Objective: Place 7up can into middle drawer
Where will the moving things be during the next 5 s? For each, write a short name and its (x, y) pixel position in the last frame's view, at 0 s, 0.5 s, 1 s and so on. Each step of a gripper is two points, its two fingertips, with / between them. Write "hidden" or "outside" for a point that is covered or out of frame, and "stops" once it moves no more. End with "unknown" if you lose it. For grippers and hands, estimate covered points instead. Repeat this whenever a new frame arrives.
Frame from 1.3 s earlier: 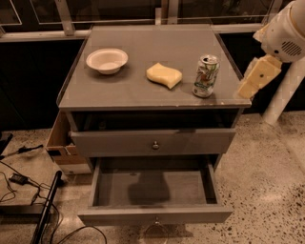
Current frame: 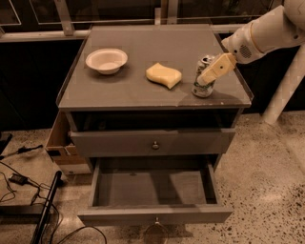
silver and green 7up can: (205, 76) (205, 76) (205, 76) (205, 76) (205, 76) (204, 76) (208, 78) (212, 83) (211, 92) (205, 109) (195, 135)
robot gripper with yellow fingers: (200, 82)/(203, 66) (196, 85)/(201, 67) (193, 87)/(199, 68) (192, 88)/(197, 69) (193, 83)/(198, 70) (194, 80)/(198, 70) (198, 83)/(201, 72) (203, 88)/(207, 75) (202, 99)/(206, 84) (196, 117)/(200, 101) (187, 143)/(190, 127)

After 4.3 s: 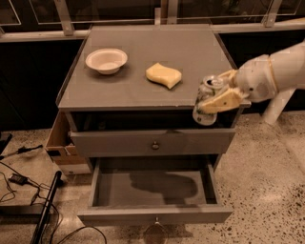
silver and green 7up can: (208, 101) (199, 126) (185, 154) (183, 160) (178, 170) (172, 179) (167, 183) (163, 185) (157, 185) (153, 185) (152, 185)
robot gripper with yellow fingers: (199, 108)/(203, 92) (190, 134)/(193, 118) (176, 163)/(179, 146) (174, 170)/(177, 152) (169, 180)/(171, 163) (163, 190)/(165, 173) (159, 193)/(161, 177) (156, 195)/(157, 180) (150, 195)/(152, 180) (146, 194)/(147, 180) (145, 194)/(147, 180)

